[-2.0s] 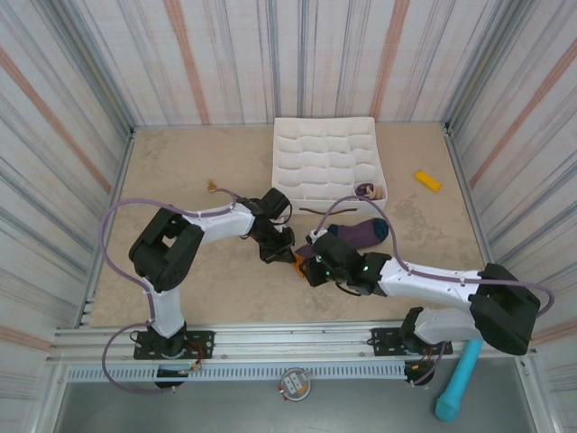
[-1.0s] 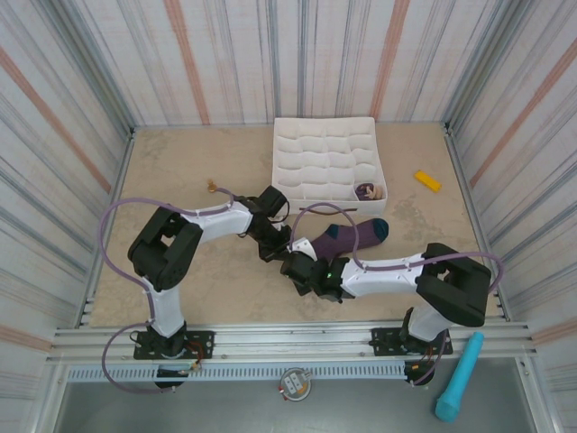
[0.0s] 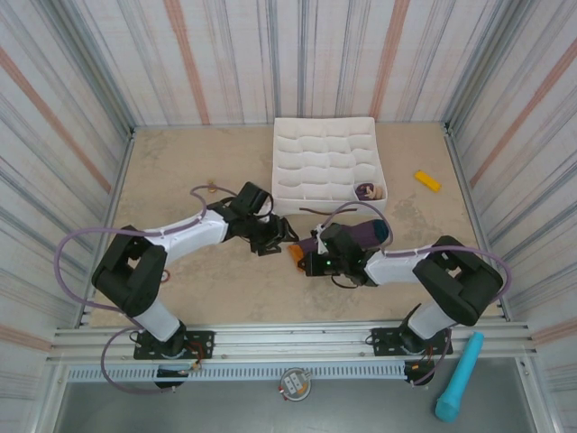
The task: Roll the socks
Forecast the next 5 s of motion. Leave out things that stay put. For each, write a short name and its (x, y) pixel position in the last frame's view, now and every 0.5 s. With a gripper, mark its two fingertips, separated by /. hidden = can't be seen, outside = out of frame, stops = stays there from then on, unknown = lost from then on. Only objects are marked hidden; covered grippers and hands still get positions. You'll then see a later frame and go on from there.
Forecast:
robot's left gripper: (281, 250)/(298, 240) (281, 258)/(293, 252) (286, 258)/(296, 253) (292, 254)/(299, 250) (297, 251)/(301, 249) (294, 252)/(295, 251) (288, 257)/(290, 257) (290, 259)/(291, 258) (291, 259)/(292, 258) (287, 259)/(297, 253) (284, 252)/(297, 243)
robot's right gripper: (300, 264)/(301, 264) (302, 263)/(303, 264) (302, 263)/(303, 263) (304, 261)/(304, 262) (304, 261)/(304, 261) (303, 253)/(312, 257) (298, 273)/(314, 265) (290, 275)/(302, 264) (298, 271)/(300, 269) (303, 269)/(305, 268) (304, 267)/(306, 266)

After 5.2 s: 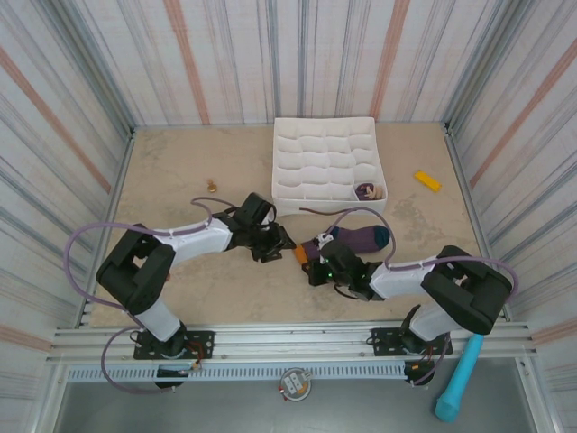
purple socks with teal toes and orange cuffs: (344, 243) (346, 242) (347, 241) (348, 240) (349, 240) (342, 242) (332, 249) (329, 251) (330, 251) (333, 251) (341, 246)
robot's left gripper: (282, 256)/(295, 247) (287, 256)/(297, 249) (293, 255)/(302, 250) (298, 256)/(306, 251) (304, 251)/(307, 249) (297, 253)/(298, 252) (287, 260)/(288, 259) (287, 260)/(288, 260) (287, 260)/(288, 259) (289, 259)/(294, 256) (285, 253)/(303, 243)
robot's right gripper: (304, 267)/(305, 266) (307, 267)/(309, 267) (310, 265)/(311, 266) (309, 263)/(310, 264) (309, 260)/(310, 261) (304, 254)/(314, 261) (310, 262)/(334, 259) (292, 278)/(308, 267) (293, 276)/(297, 273) (302, 274)/(303, 273) (310, 272)/(311, 272)

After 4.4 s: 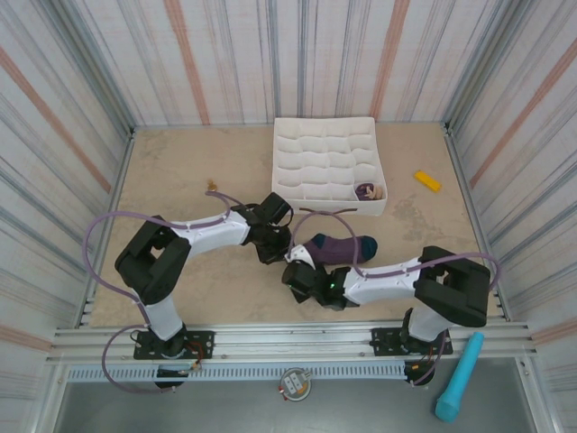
purple socks with teal toes and orange cuffs: (332, 252) (340, 247) (347, 243) (348, 243) (347, 243) (336, 245) (328, 247) stops
robot's left gripper: (290, 258)/(291, 257) (285, 255)/(302, 245) (292, 255)/(307, 248) (303, 252)/(317, 247) (311, 249)/(314, 248) (298, 252)/(300, 251) (290, 256)/(292, 255) (290, 258)/(292, 257) (284, 262)/(296, 256) (277, 258)/(294, 249) (286, 252)/(300, 247)
robot's right gripper: (298, 275)/(298, 275) (308, 272)/(309, 272) (321, 268)/(321, 268) (320, 268)/(321, 269) (319, 267)/(320, 268) (302, 259)/(321, 257) (297, 275)/(314, 264) (292, 269)/(303, 261) (299, 266)/(301, 266) (305, 259)/(306, 259) (304, 257)/(305, 258)

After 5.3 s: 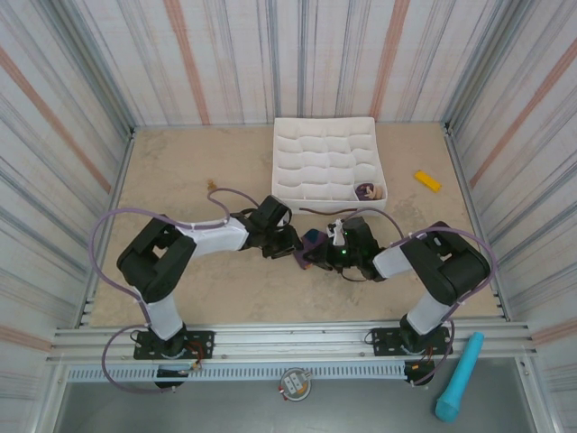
purple socks with teal toes and orange cuffs: (331, 247) (326, 248) (321, 250) (321, 250) (323, 250) (325, 250) (332, 249) (326, 252) (320, 254) (315, 254) (315, 256)
robot's left gripper: (291, 252)/(302, 248) (293, 250)/(296, 249) (286, 256)/(288, 255) (285, 256)/(288, 255) (272, 257)/(292, 247) (276, 246)/(293, 237) (292, 252)/(307, 247) (304, 249)/(306, 248) (288, 256)/(291, 255) stops
robot's right gripper: (304, 257)/(305, 258) (297, 256)/(311, 260) (288, 277)/(306, 266) (291, 268)/(300, 262) (299, 265)/(300, 265) (307, 261)/(308, 261) (312, 259)/(312, 260) (309, 257)/(314, 261) (300, 265)/(320, 262) (288, 274)/(306, 262) (289, 267)/(298, 262)

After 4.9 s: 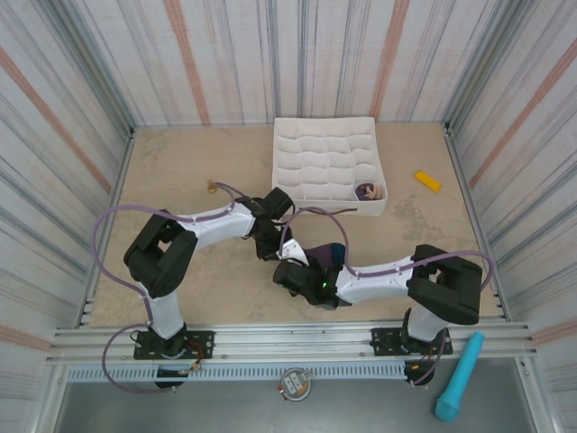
purple socks with teal toes and orange cuffs: (314, 255) (319, 257) (329, 262) (342, 268) (346, 271) (350, 273) (353, 275) (354, 276) (349, 276) (335, 274) (334, 273)
robot's left gripper: (287, 259)/(290, 258) (278, 262)/(298, 253) (282, 242)/(300, 233) (296, 258)/(310, 254) (312, 261)/(327, 259) (321, 261)/(334, 260) (331, 262)/(339, 261) (335, 261)/(337, 261) (327, 262)/(329, 262) (315, 260)/(317, 259) (315, 260)/(317, 260)
robot's right gripper: (288, 268)/(300, 260) (301, 268)/(303, 267) (317, 264)/(319, 264) (331, 268)/(332, 268) (340, 274)/(341, 275) (341, 273)/(342, 274) (342, 273)/(343, 274) (344, 273)/(346, 275) (345, 257)/(360, 265) (356, 280)/(375, 287) (353, 277)/(355, 278)

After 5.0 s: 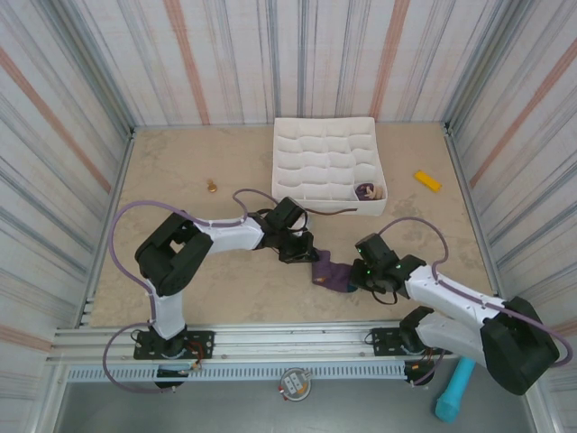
purple socks with teal toes and orange cuffs: (334, 273) (325, 265) (308, 253) (303, 262) (303, 259) (302, 257) (300, 256) (304, 256) (311, 257) stops
robot's left gripper: (315, 260)/(317, 260) (306, 264)/(308, 264) (290, 261)/(292, 260) (282, 264)/(284, 263) (281, 265)/(283, 264) (280, 265)/(282, 264) (270, 262)/(285, 252) (275, 258)/(290, 249) (285, 266)/(298, 260) (297, 260)/(306, 255) (295, 257)/(298, 255)
robot's right gripper: (353, 277)/(356, 278) (342, 252)/(343, 252) (316, 235)/(317, 235) (297, 232)/(321, 225) (289, 277)/(306, 264) (288, 276)/(297, 270) (292, 268)/(294, 267) (298, 267)/(300, 267) (304, 268)/(306, 269) (305, 267)/(307, 268) (306, 263)/(318, 267)

